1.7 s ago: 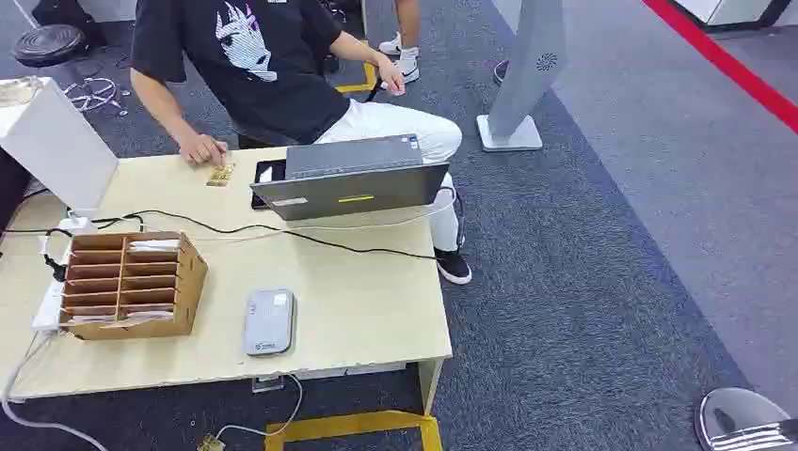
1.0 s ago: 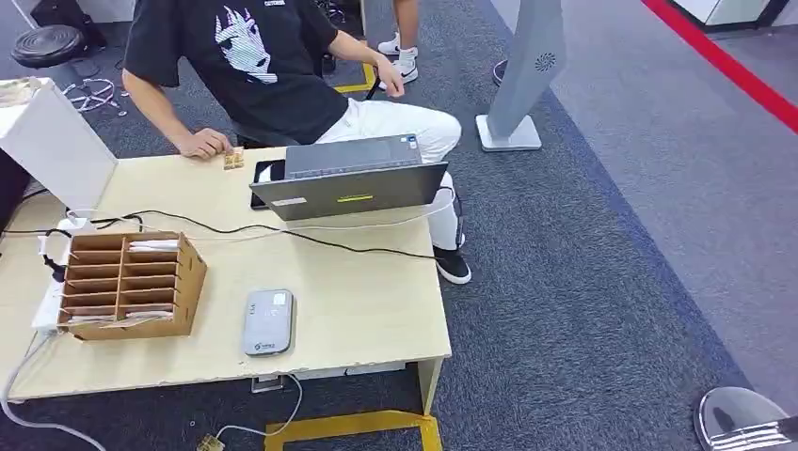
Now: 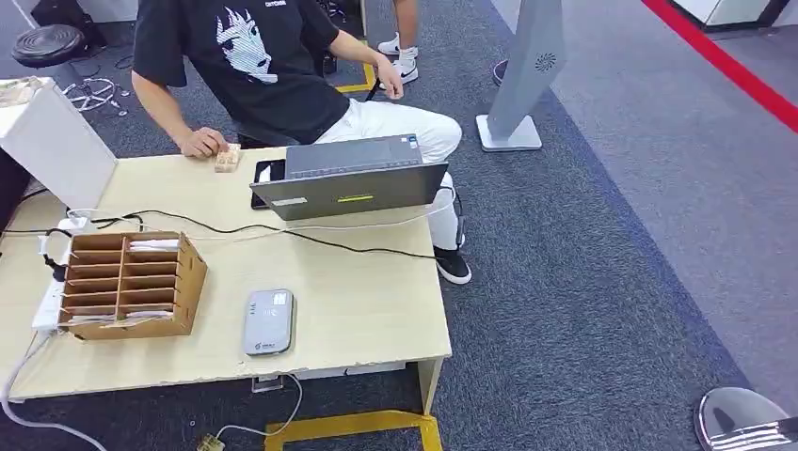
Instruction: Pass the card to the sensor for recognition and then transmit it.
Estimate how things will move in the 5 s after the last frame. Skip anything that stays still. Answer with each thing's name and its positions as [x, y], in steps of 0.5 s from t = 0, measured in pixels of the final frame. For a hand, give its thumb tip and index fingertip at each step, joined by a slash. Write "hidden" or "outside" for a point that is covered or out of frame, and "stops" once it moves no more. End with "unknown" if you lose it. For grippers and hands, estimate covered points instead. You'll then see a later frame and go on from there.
gold patterned card: [227, 157] [227, 156] hidden hidden [236, 130] [214, 152] [192, 175] [178, 187] [172, 187] [140, 200] [86, 282]
five-fingered robot hand: outside outside outside outside outside outside outside [207, 438]/[128, 421] [188, 416]/[85, 398] [139, 396]/[22, 391] [100, 388]/[0, 429]
human hand on the left: [227, 147]/[219, 153] [226, 145]/[218, 152] [254, 76]/[255, 85] [281, 10]/[290, 20] [231, 125]/[234, 135] [211, 146]/[209, 157] [192, 168]/[184, 180] [182, 181]/[171, 192] [179, 184]/[170, 189] [140, 186]/[131, 185] [96, 253]/[83, 253]
human hand on the right: [383, 87]/[398, 97] [383, 87]/[398, 97] [383, 88]/[398, 98] [383, 88]/[399, 100] [383, 89]/[398, 100] [393, 110]/[408, 121] [402, 131]/[418, 142] [409, 133]/[425, 143] [414, 116]/[430, 123] [426, 120]/[441, 129] [432, 117]/[447, 125]

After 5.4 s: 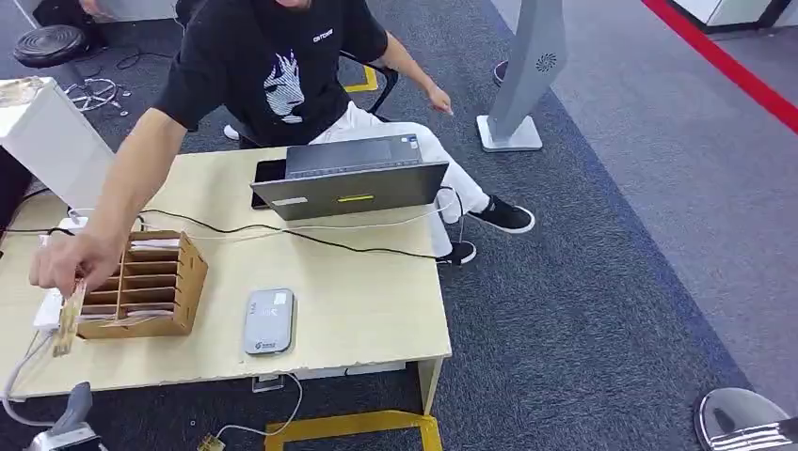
gold patterned card: [69, 319] [62, 331] [68, 320] [33, 329] [76, 315] [118, 301] [162, 296] [209, 305] [256, 314] [196, 319] [198, 319]
five-fingered robot hand: [85, 384]/[0, 430] [86, 356]/[0, 382] [63, 346]/[0, 361] [23, 342]/[12, 333] [65, 329]/[58, 318] [107, 315]/[104, 302] [150, 309]/[151, 295] [196, 314]/[198, 301] [242, 319]/[246, 306] [192, 323]/[188, 311] [197, 324]/[191, 312]
human hand on the left: [85, 285]/[67, 293] [78, 301]/[64, 307] [79, 309]/[68, 310] [63, 306]/[51, 299] [118, 256]/[109, 255] [173, 206]/[167, 212] [205, 176]/[201, 186] stops
human hand on the right: [435, 107]/[451, 115] [424, 99]/[439, 106] [421, 101]/[436, 108] [417, 101]/[433, 109] [407, 101]/[420, 109] [397, 102]/[407, 110] [391, 101]/[399, 110] [390, 99]/[398, 108] [389, 96]/[397, 106] [388, 96]/[394, 106] [377, 81]/[384, 92]

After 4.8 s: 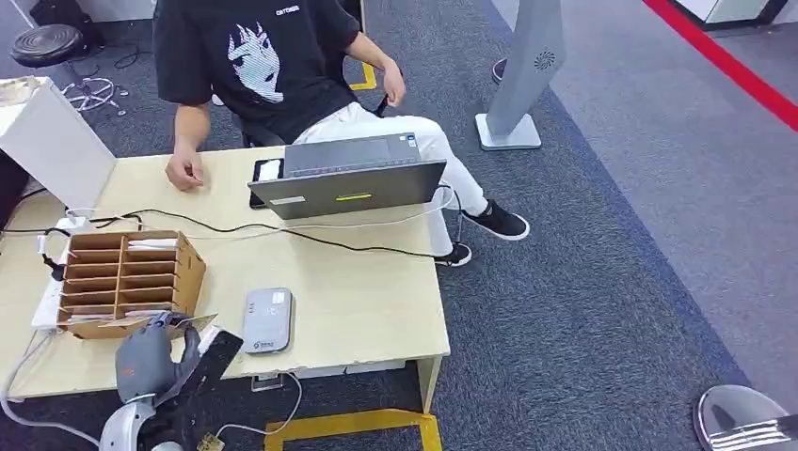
gold patterned card: [190, 324] [212, 313] [249, 326] [242, 312] [175, 280] [57, 234] [33, 218] [159, 163] [228, 165] [238, 171] [241, 172]
five-fingered robot hand: [190, 329]/[183, 316] [208, 318]/[203, 305] [247, 333]/[243, 319] [240, 318]/[235, 303] [178, 286]/[171, 272] [62, 241]/[52, 227] [35, 227]/[24, 213] [42, 250]/[7, 216] [51, 287]/[0, 263] [56, 343]/[0, 339] [46, 367]/[0, 362]
human hand on the left: [199, 176]/[194, 186] [201, 178]/[196, 188] [222, 5]/[217, 0] outside outside [69, 105]/[62, 118] [24, 211]/[28, 234] [151, 162]/[156, 176] [222, 169]/[227, 181] [232, 176]/[235, 188] [234, 177]/[236, 188]
human hand on the right: [388, 96]/[394, 106] [360, 60]/[368, 72] outside outside outside [378, 111]/[398, 106] outside [405, 143]/[420, 153] outside outside outside

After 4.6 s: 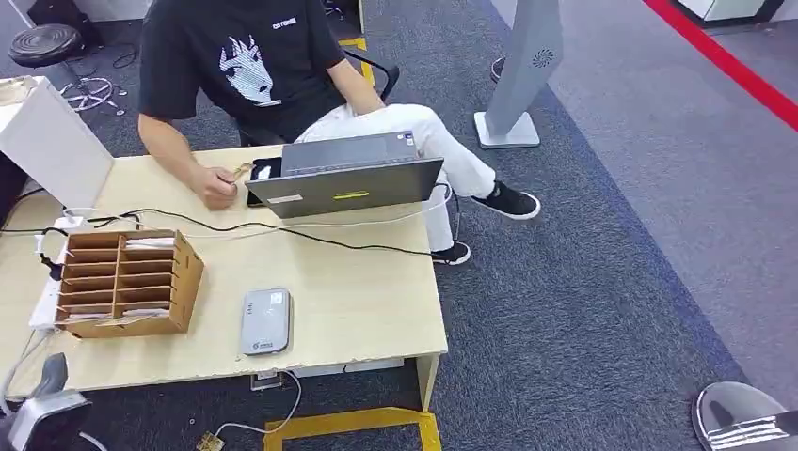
gold patterned card: [239, 172] [241, 172] [243, 173] [246, 174] [253, 177] stops
pale printed card: [127, 323] [127, 323] [127, 323] [127, 323] [127, 323] [124, 324] [120, 326] [123, 328] [126, 324] [127, 318] [107, 262]
small beige card: [95, 320] [95, 320] [95, 320] [95, 320] [95, 320] [93, 322] [91, 324] hidden hidden [122, 405] [243, 405]
five-fingered robot hand: [57, 355]/[0, 355] [43, 370]/[0, 364] [29, 384]/[0, 373] [27, 391]/[6, 369] [77, 367]/[36, 312] [106, 355]/[62, 287] [120, 351]/[87, 283] [127, 342]/[106, 296] [124, 331]/[116, 307] [120, 325]/[116, 310] [98, 270]/[92, 258]
human hand on the left: [233, 177]/[236, 188] [235, 177]/[237, 189] [236, 178]/[237, 189] [238, 178]/[239, 190] [243, 179]/[241, 192] [208, 199]/[196, 212] [146, 232]/[118, 243] stops

